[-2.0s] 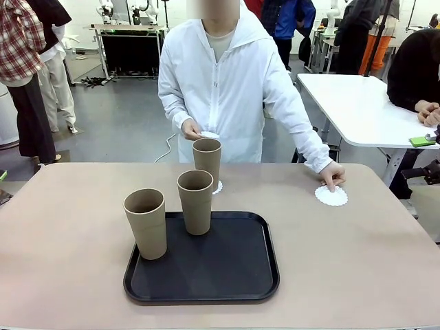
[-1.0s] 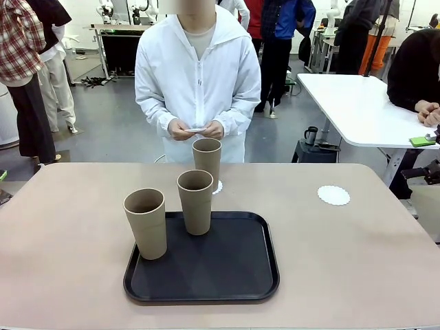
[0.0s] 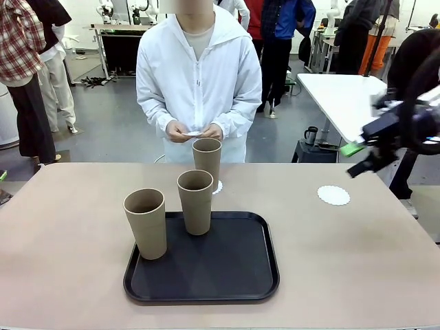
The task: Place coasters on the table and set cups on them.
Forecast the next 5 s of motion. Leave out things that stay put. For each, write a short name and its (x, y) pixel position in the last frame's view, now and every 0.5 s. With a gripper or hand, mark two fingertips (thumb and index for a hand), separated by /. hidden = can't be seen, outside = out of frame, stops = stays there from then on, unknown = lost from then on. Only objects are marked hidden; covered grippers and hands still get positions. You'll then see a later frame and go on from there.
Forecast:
white scalloped coaster: (195, 133) (203, 133) (207, 132) (210, 133) (209, 133) stops
hand on the left: (186, 131)/(191, 136) (196, 131)/(201, 137) (200, 131)/(204, 136) (203, 131)/(206, 135) (201, 131)/(204, 136) stops
hand on the right: (203, 131)/(198, 136) (212, 131)/(207, 137) (215, 131)/(211, 136) (218, 131)/(214, 136) (217, 131)/(213, 136) (216, 131)/(212, 136) stops
robot's right gripper: (347, 176)/(340, 157) (288, 202)/(275, 203) (272, 202)/(265, 212) (272, 202)/(265, 211) (253, 187)/(245, 200) (228, 195)/(226, 211) (228, 194)/(227, 210) (223, 191)/(222, 210) (221, 202)/(220, 222) (214, 209)/(213, 231) (210, 212)/(210, 235)

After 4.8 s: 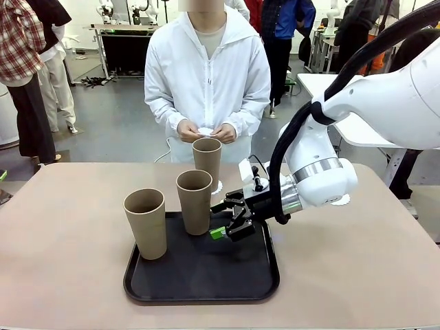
tall brown cup: (195, 201) (191, 201) (192, 201) (190, 202) (187, 202) (186, 201) (189, 194) (207, 159) (233, 118) (275, 109) (316, 99)
robot's right gripper: (212, 212)/(212, 234) (208, 209)/(207, 233) (211, 206)/(206, 227) (202, 207)/(197, 229) (194, 206)/(188, 227) (184, 210)/(180, 222) (186, 207)/(180, 223) (209, 164)/(200, 176) (226, 133)/(215, 144) (240, 140)/(233, 152) (315, 111)/(309, 119)

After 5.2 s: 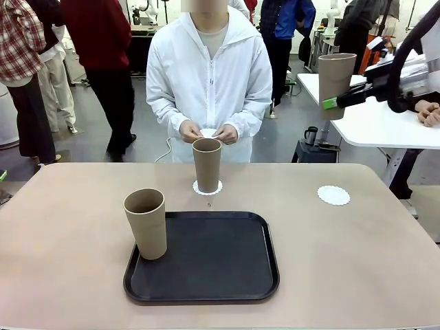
tall brown cup: (335, 85) (353, 85) (359, 85) (366, 93) (375, 117) (367, 143) (354, 161) (348, 169) (345, 170) (342, 173) (341, 175)
hand on the right: (215, 133)/(213, 138) (216, 133)/(214, 138) (221, 134)/(218, 139) (234, 152)/(233, 159) (244, 169)/(247, 176) stops
robot's right gripper: (328, 101)/(321, 108) (349, 101)/(345, 104) (350, 101)/(345, 104) (351, 103)/(347, 106) (364, 131)/(366, 136) (350, 154)/(355, 164) (340, 173)/(343, 184) (339, 175)/(339, 187) (337, 175)/(338, 187) (331, 180)/(332, 192) (330, 182)/(332, 194)

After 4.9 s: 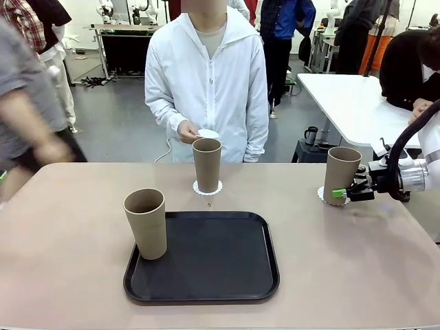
robot's right gripper: (330, 182)/(332, 194) (329, 180)/(331, 192) (329, 179)/(329, 190) (331, 178)/(332, 192) (333, 182)/(334, 197) (339, 180)/(340, 195) (359, 167)/(360, 182) (370, 141)/(366, 160) (364, 123)/(353, 149) (370, 122)/(361, 151) (371, 122)/(361, 150)

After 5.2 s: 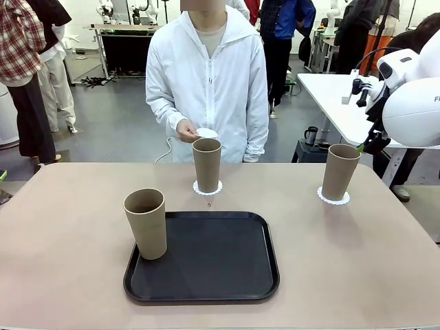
white scalloped coaster: (206, 133) (206, 133) (205, 133) (205, 133) (205, 133) (205, 133) (206, 133) (204, 134) (173, 145) (123, 164) (73, 183)
hand on the left: (196, 132)/(199, 137) (196, 132)/(199, 137) (195, 132)/(199, 137) (195, 133)/(199, 138) (195, 132)/(199, 137) (196, 132)/(199, 137) (196, 132)/(199, 137) (194, 132)/(198, 138) (165, 142)/(166, 146) (119, 158)/(116, 159) (72, 174)/(66, 171)
robot's right gripper: (371, 122)/(361, 150) (370, 123)/(360, 150) (372, 122)/(361, 150) outside/(428, 149) outside/(425, 168) outside/(419, 170) (429, 174)/(420, 146) outside outside outside outside

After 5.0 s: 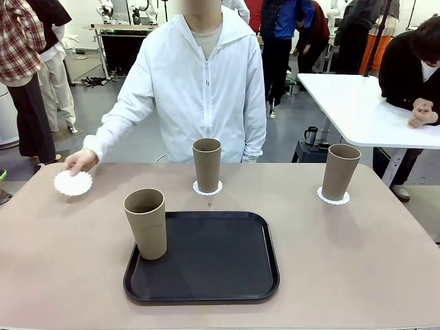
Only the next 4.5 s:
white scalloped coaster: (73, 183) (66, 195) (64, 199) stops
hand on the left: (72, 174)/(66, 171) (66, 188)/(58, 182) (84, 169)/(78, 163) (143, 166)/(140, 170) (155, 169)/(153, 176) (160, 170)/(157, 177) (166, 171)/(163, 178) stops
hand on the right: (244, 172)/(246, 179) (243, 170)/(245, 177) (239, 171)/(241, 178) (237, 172)/(239, 179) (239, 172)/(241, 179) (245, 173)/(247, 180) (251, 174)/(253, 180) stops
robot's left gripper: outside/(4, 176) outside/(4, 176) outside/(4, 176) (2, 142)/(7, 164) (36, 146)/(28, 138) (66, 170)/(61, 152) (69, 175)/(67, 156) (71, 172)/(70, 153) (96, 180)/(101, 158) (100, 213)/(115, 187)

